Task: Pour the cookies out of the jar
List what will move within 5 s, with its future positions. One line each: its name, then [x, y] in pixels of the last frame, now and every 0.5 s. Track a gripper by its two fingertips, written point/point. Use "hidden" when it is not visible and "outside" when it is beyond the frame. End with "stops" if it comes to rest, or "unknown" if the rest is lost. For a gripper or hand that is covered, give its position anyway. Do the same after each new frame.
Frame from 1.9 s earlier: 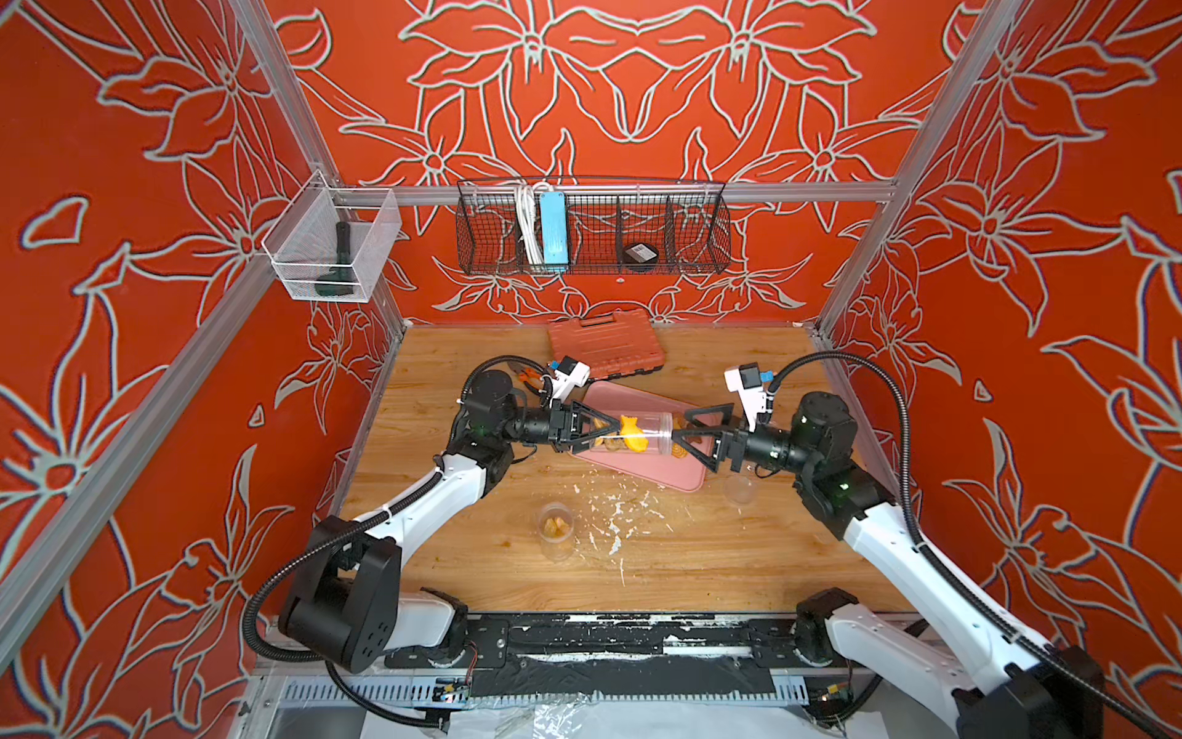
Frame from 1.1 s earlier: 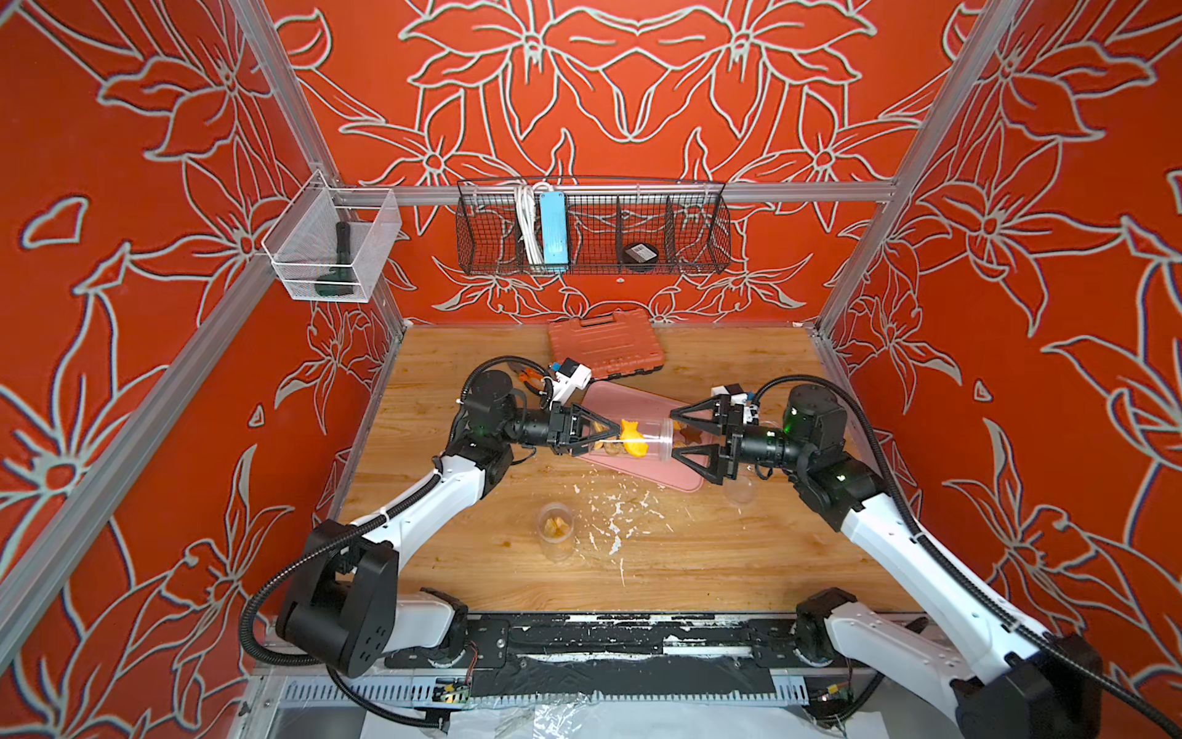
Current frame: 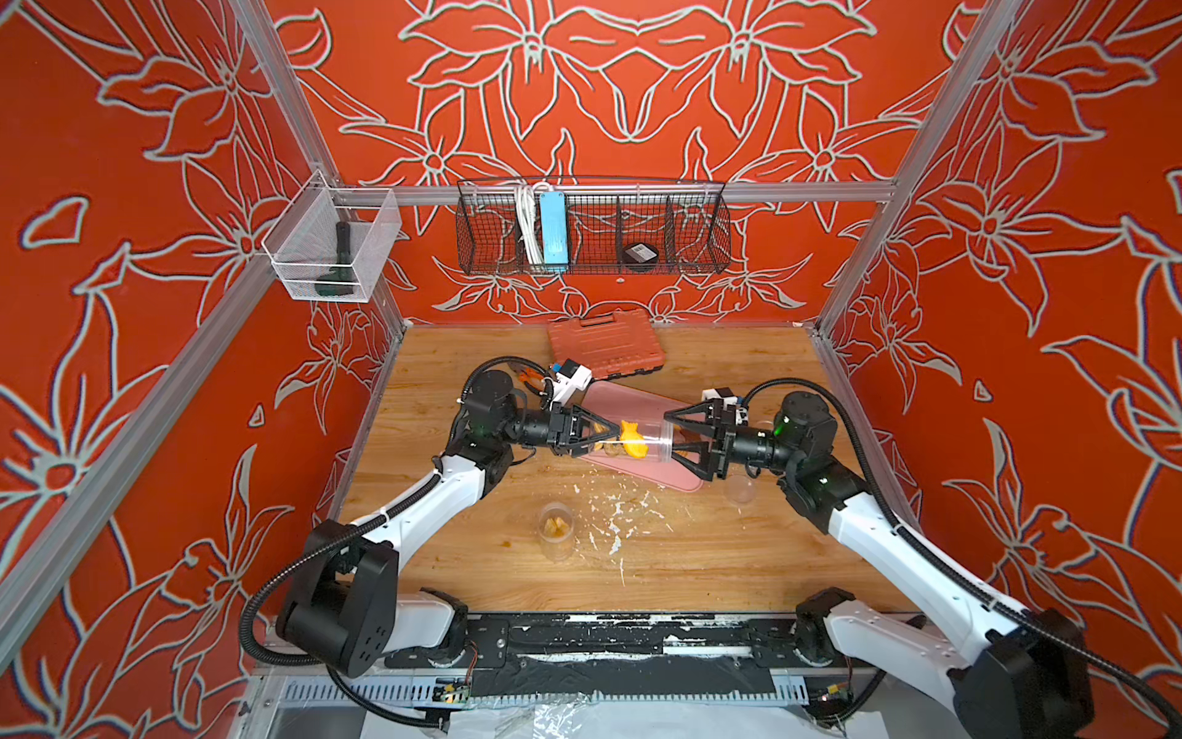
clear plastic cookie jar: [633, 440] [633, 440] [633, 440] [633, 440] [631, 423] stops
clear round jar lid: [667, 442] [667, 442] [667, 442] [667, 442] [663, 424] [661, 416] [663, 417] [667, 420] [672, 422] [686, 430] [703, 455]
yellow fish-shaped cookie: [632, 440] [632, 440] [632, 440] [632, 440] [630, 423] stops
brown cookie: [611, 447] [611, 447] [611, 447] [611, 447] [609, 430] stops
round orange cookie: [602, 445] [602, 445] [602, 445] [602, 445] [599, 429] stops
left gripper: [621, 429]/[621, 438] [621, 429]/[621, 438] [621, 429]/[621, 438] [621, 429]/[621, 438] [617, 411]/[617, 421] [615, 403]/[615, 413] stops
right gripper: [661, 416]/[670, 454] [661, 416]/[670, 454] [659, 419]/[669, 458] [659, 419]/[667, 456] [655, 409]/[663, 433] [653, 407]/[657, 421] [659, 403]/[654, 426] [662, 400]/[655, 437] [665, 401]/[658, 442] [682, 406]/[669, 442] [703, 435]/[685, 457]

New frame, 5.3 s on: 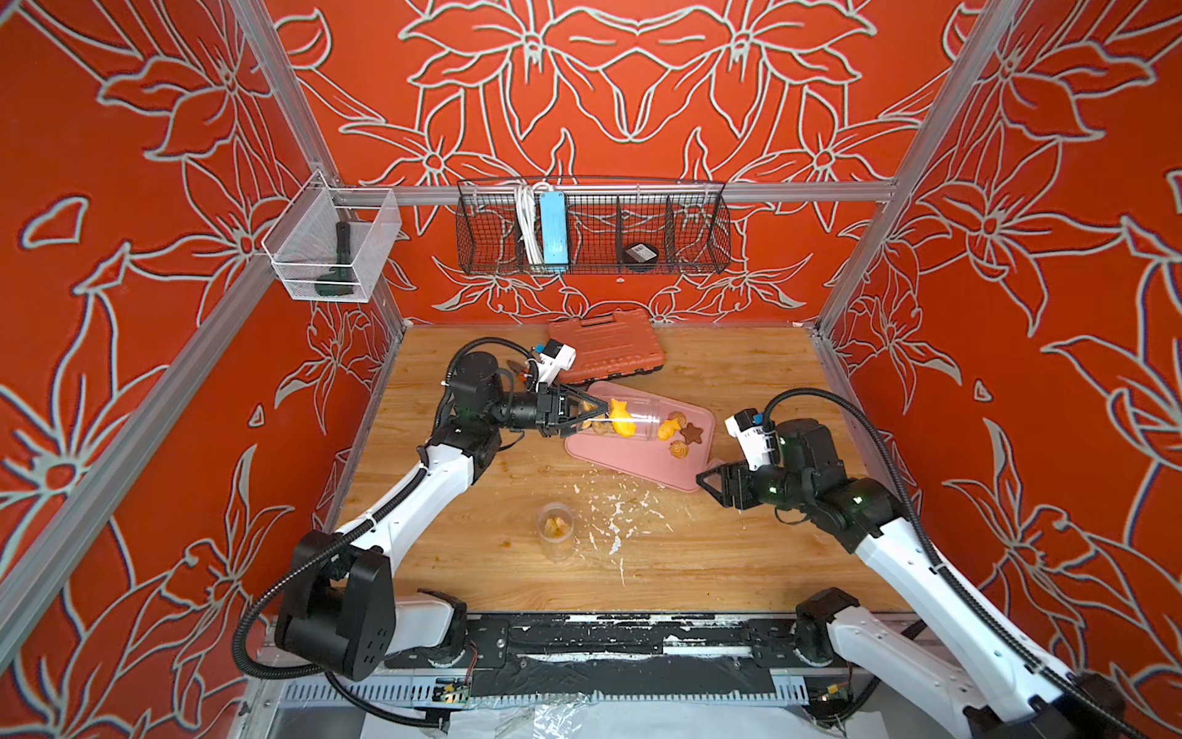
clear round jar lid: [711, 484] [720, 501] [720, 506] [720, 510] [720, 513] [718, 525] stops
right gripper: [711, 469]/[696, 480] [720, 486]/[707, 499] [720, 490]/[709, 506] [720, 491]/[709, 512] [717, 492]/[707, 514] [704, 495]/[700, 521] [704, 491]/[698, 515] [704, 476]/[692, 492] [704, 471]/[692, 487] [704, 467]/[691, 481] [703, 463]/[690, 476]

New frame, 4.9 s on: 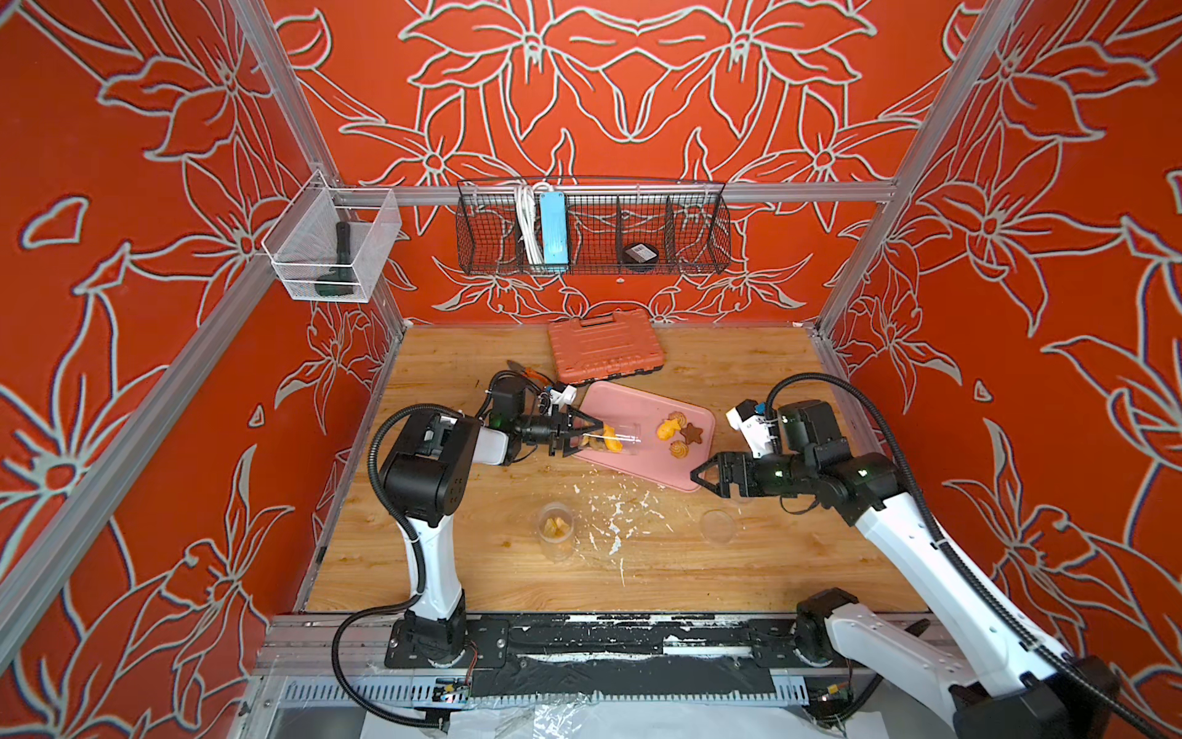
clear plastic cookie jar: [613, 434] [605, 430] [602, 429] [600, 429] [597, 427] [592, 422] stops
yellow fish-shaped cookie: [611, 438] [605, 432] [602, 431] [600, 432] [598, 431] [603, 428] [623, 433] [643, 449] stops
brown cookie: [597, 440] [590, 435] [588, 434] [586, 434] [585, 433] [586, 428] [603, 427] [625, 433] stops
left gripper: [604, 423]/[602, 434] [596, 417]/[594, 428] [593, 416]/[592, 427] [592, 416]/[590, 427] [591, 415]/[589, 426] stops

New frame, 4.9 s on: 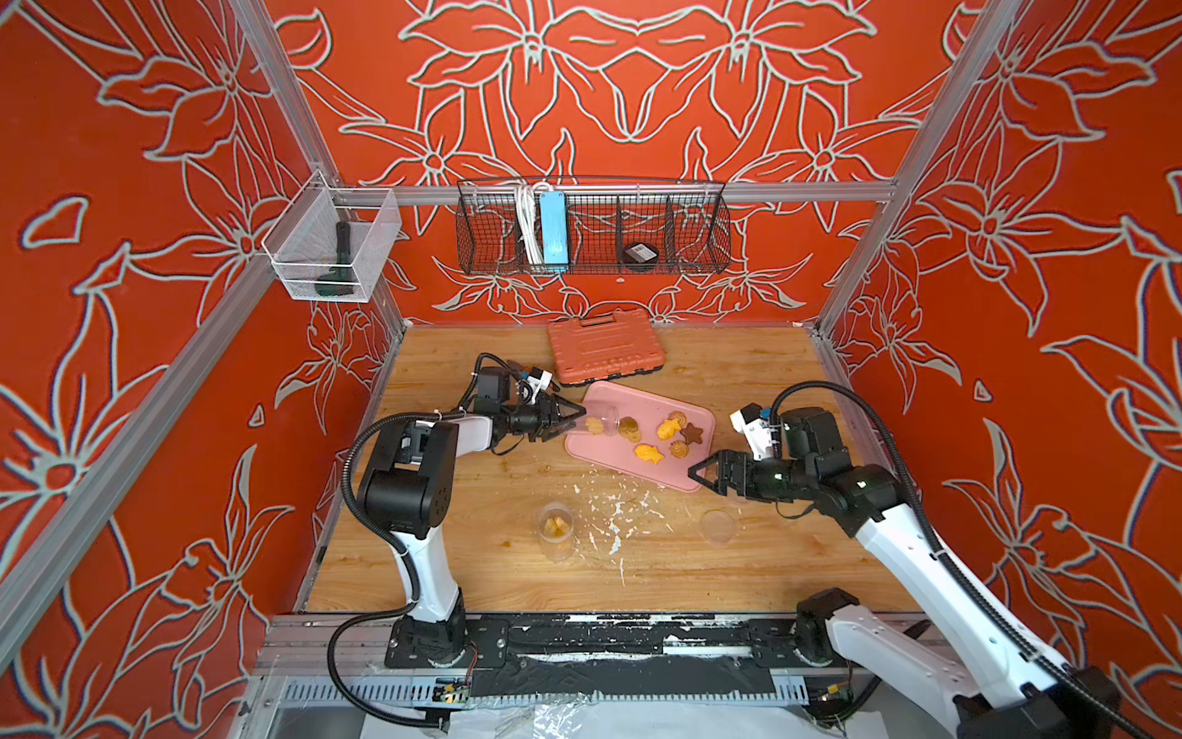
clear plastic cookie jar: [589, 418] [589, 416] [587, 414] [587, 412] [587, 411] [589, 409] [596, 411] [615, 423] [631, 433] stops
left gripper: [585, 408]/[584, 419] [587, 406]/[584, 418] [584, 406]/[582, 418] [584, 405]/[582, 416] [584, 404]/[582, 415] [586, 402]/[584, 413] [592, 403]/[591, 414] [604, 412]/[603, 422] [615, 421]/[615, 430] [623, 427]/[623, 436] [626, 429]/[626, 438]
right gripper: [700, 460]/[687, 473] [700, 460]/[687, 473] [700, 460]/[687, 473] [699, 458]/[687, 469] [697, 456]/[687, 466] [696, 455]/[687, 464] [694, 452]/[686, 461] [684, 434]/[683, 444] [673, 420]/[677, 431] [662, 425]/[664, 435] [657, 427]/[659, 436]

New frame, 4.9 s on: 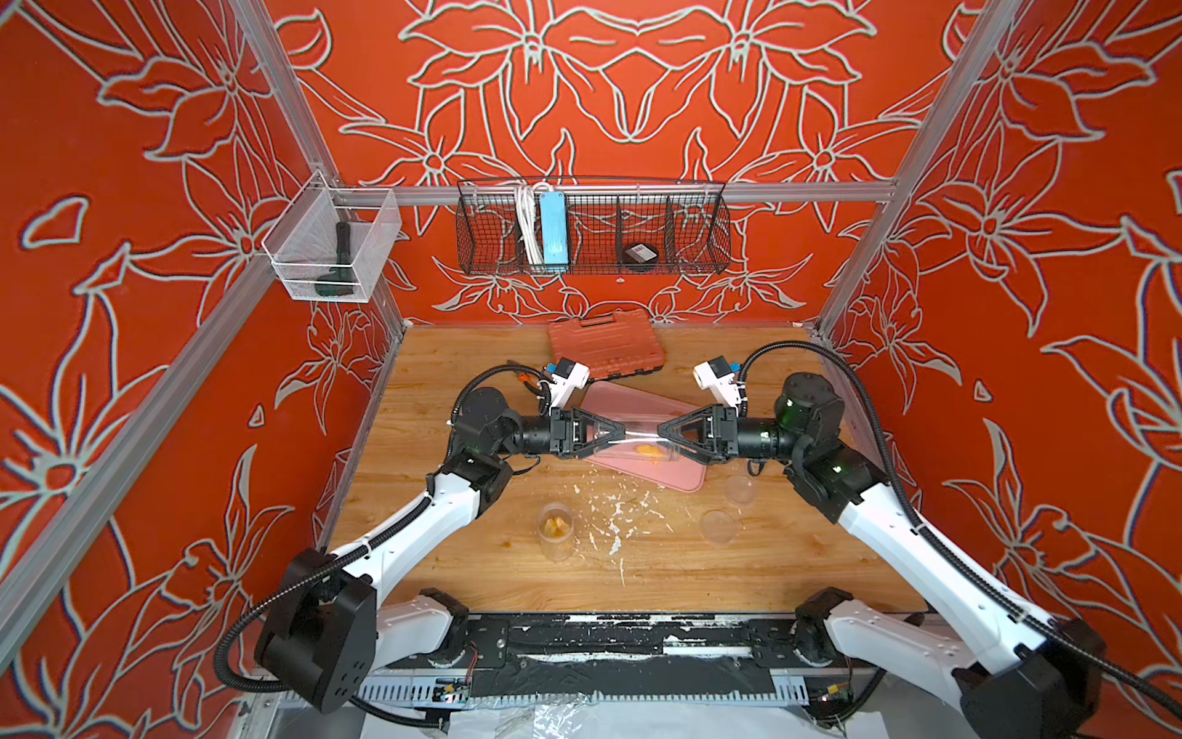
clear plastic cookie jar: [637, 436] [637, 436] [637, 436] [643, 439] [658, 471] [672, 503] [680, 523] [688, 522] [696, 521] [709, 517] [714, 514]
clear round jar lid: [718, 525] [718, 525] [718, 525] [718, 525] [718, 525] [718, 525] [718, 525] [723, 525] [728, 525] [742, 523] [747, 523]
left gripper: [626, 429]/[626, 438] [626, 429]/[626, 438] [626, 427]/[626, 441] [602, 415]/[601, 427] [585, 417]/[584, 426] [576, 422]/[576, 430] stops
right gripper: [658, 427]/[659, 436] [656, 427]/[658, 436] [656, 427]/[658, 436] [665, 430]/[666, 439] [680, 458]/[676, 468] [685, 487]/[683, 501] [670, 508]/[685, 528] [676, 508]/[692, 528] [682, 508]/[698, 528] [693, 501]/[707, 521] [697, 496]/[711, 516]

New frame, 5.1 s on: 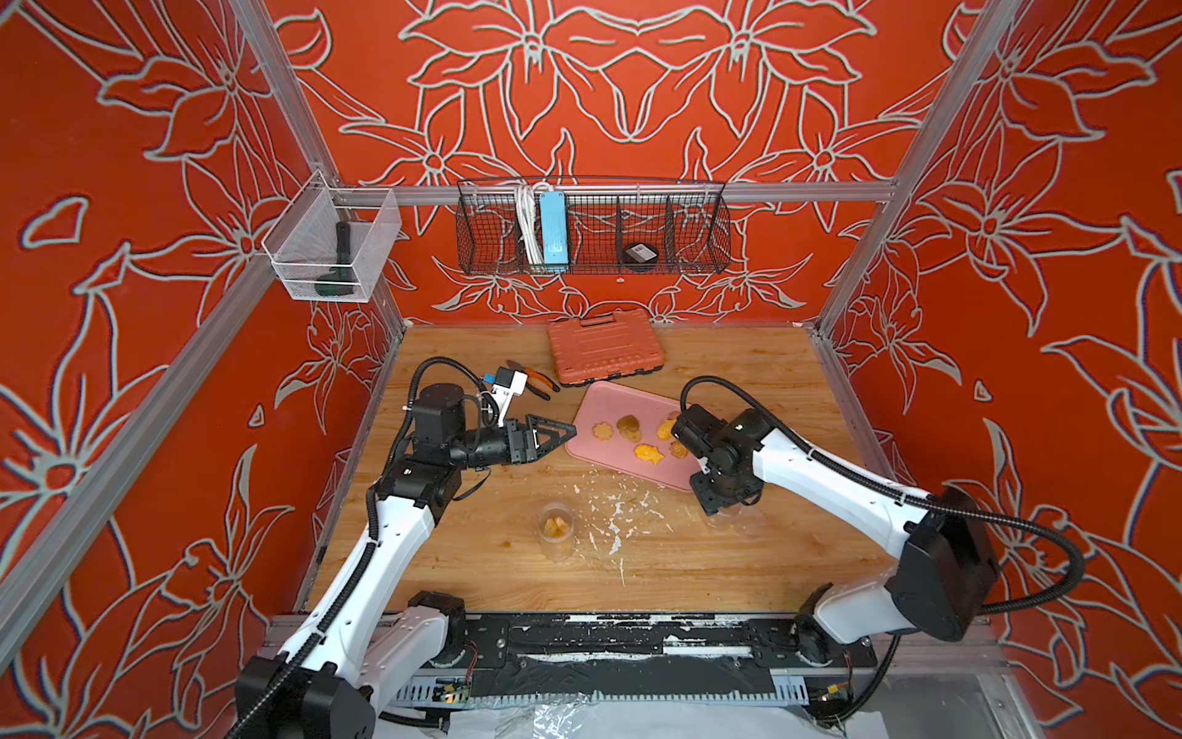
left gripper: [574, 427]/[574, 434] [574, 427]/[574, 434] [574, 427]/[574, 434] [574, 427]/[574, 434] [572, 431]/[572, 438] [564, 435]/[564, 443] [549, 435]/[547, 445] [531, 437]/[528, 454] [519, 438]/[515, 461] stops
right gripper: [698, 495]/[711, 515] [689, 492]/[705, 517] [685, 488]/[701, 516] [693, 469]/[707, 499] [682, 464]/[704, 492] [661, 473]/[696, 496] [643, 486]/[681, 506] [615, 504]/[652, 518] [584, 519]/[620, 531] [557, 532]/[586, 549] [537, 543]/[565, 563]

